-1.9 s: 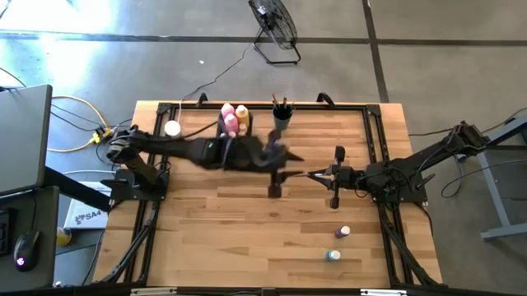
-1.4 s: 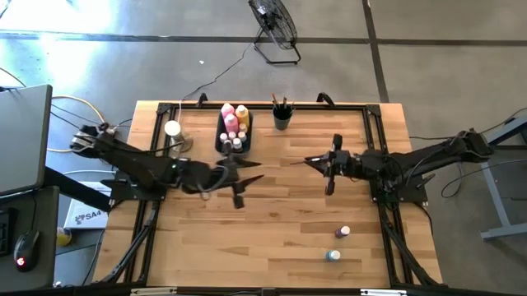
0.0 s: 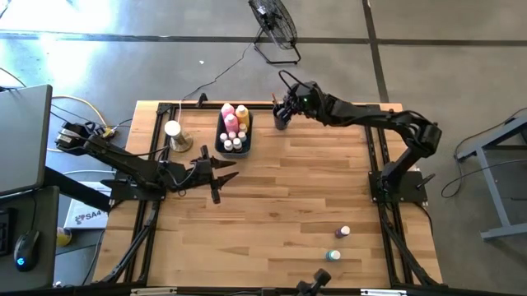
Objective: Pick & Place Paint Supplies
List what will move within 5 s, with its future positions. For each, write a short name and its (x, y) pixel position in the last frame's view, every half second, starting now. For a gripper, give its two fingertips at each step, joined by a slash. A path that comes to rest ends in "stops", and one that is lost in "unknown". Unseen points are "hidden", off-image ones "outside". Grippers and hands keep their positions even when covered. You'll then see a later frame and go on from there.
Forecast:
robot's right gripper: (283, 99)/(284, 99) (281, 105)/(282, 105) (281, 110)/(281, 110) (279, 110)/(282, 108) (276, 115)/(280, 111) (275, 111)/(279, 107) (279, 106)/(283, 101) (289, 129)/(291, 123) (305, 156)/(305, 156) (326, 164)/(326, 164) (329, 170)/(329, 170)

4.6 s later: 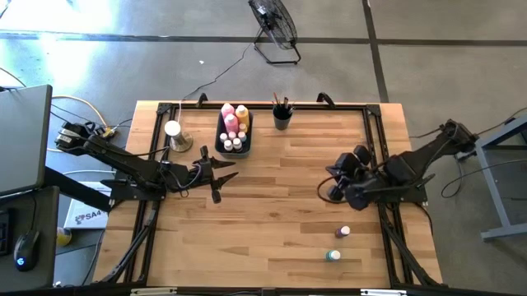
robot's left gripper: (236, 163)/(239, 172) (236, 163)/(239, 172) (234, 160)/(237, 168) (219, 136)/(225, 143) (224, 135)/(230, 143) (243, 144)/(244, 153) (242, 145)/(243, 154) (242, 145)/(243, 153) (240, 139)/(242, 148) stops
robot's right gripper: (328, 167)/(328, 167) (328, 165)/(328, 165) (329, 147)/(329, 147) (319, 136)/(319, 136) (311, 132)/(311, 132) (309, 150)/(309, 150) (322, 176)/(322, 176) (345, 206)/(345, 206) (357, 219)/(357, 219) (357, 225)/(359, 223) (347, 233)/(357, 227)

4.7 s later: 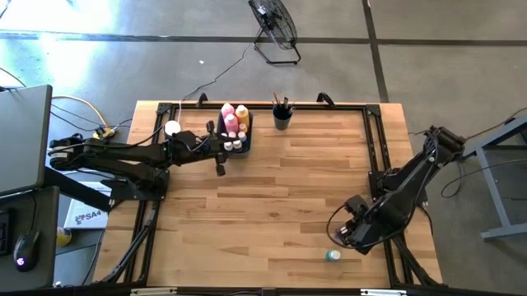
robot's left gripper: (240, 139)/(242, 148) (240, 139)/(242, 148) (240, 139)/(242, 148) (240, 139)/(242, 148) (240, 139)/(242, 148) (240, 139)/(242, 148) (240, 139)/(242, 148) (236, 132)/(239, 140) (230, 152)/(231, 160) stops
robot's right gripper: (352, 228)/(358, 225) (346, 233)/(356, 227) (341, 231)/(351, 225) (341, 231)/(351, 225) (342, 231)/(351, 225) (342, 231)/(351, 226) (336, 224)/(344, 217) (317, 192)/(325, 184) (313, 180)/(322, 173) stops

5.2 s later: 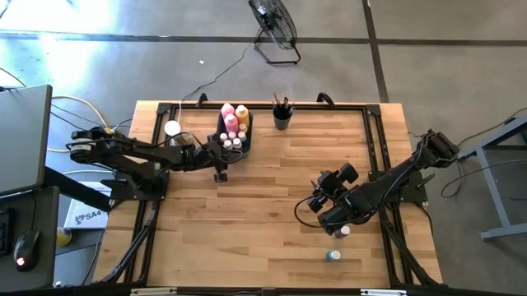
dark bin of paint bottles: (234, 134) (233, 135) (232, 136) (232, 139) (232, 143) (234, 152) (236, 160) (234, 166) (233, 171) stops
robot's left gripper: (233, 151)/(234, 158) (234, 154)/(234, 155) (235, 158)/(235, 158) (236, 165)/(236, 165) (234, 171)/(234, 171) (234, 180)/(234, 180) (233, 188)/(233, 189) (234, 194)/(234, 194) (232, 200)/(232, 200) stops

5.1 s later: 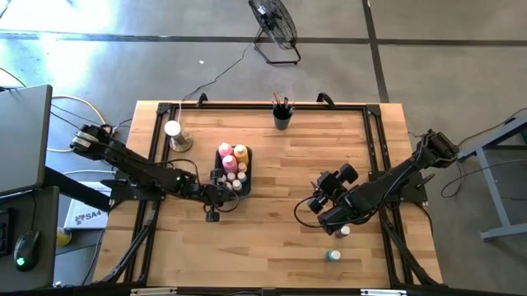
robot's left gripper: (233, 198)/(233, 200) (233, 195)/(233, 201) (236, 195)/(236, 201) (244, 196)/(243, 202) (243, 187)/(243, 193) (207, 166)/(207, 172) (197, 167)/(197, 173) stops
robot's right gripper: (313, 181)/(321, 173) (313, 181)/(321, 173) (313, 181)/(321, 173) (313, 181)/(321, 173) (313, 182)/(321, 174) (312, 182)/(320, 174) (312, 183)/(320, 175) (328, 215)/(334, 207) (344, 228)/(352, 220) (339, 226)/(347, 218) (336, 230)/(343, 222)

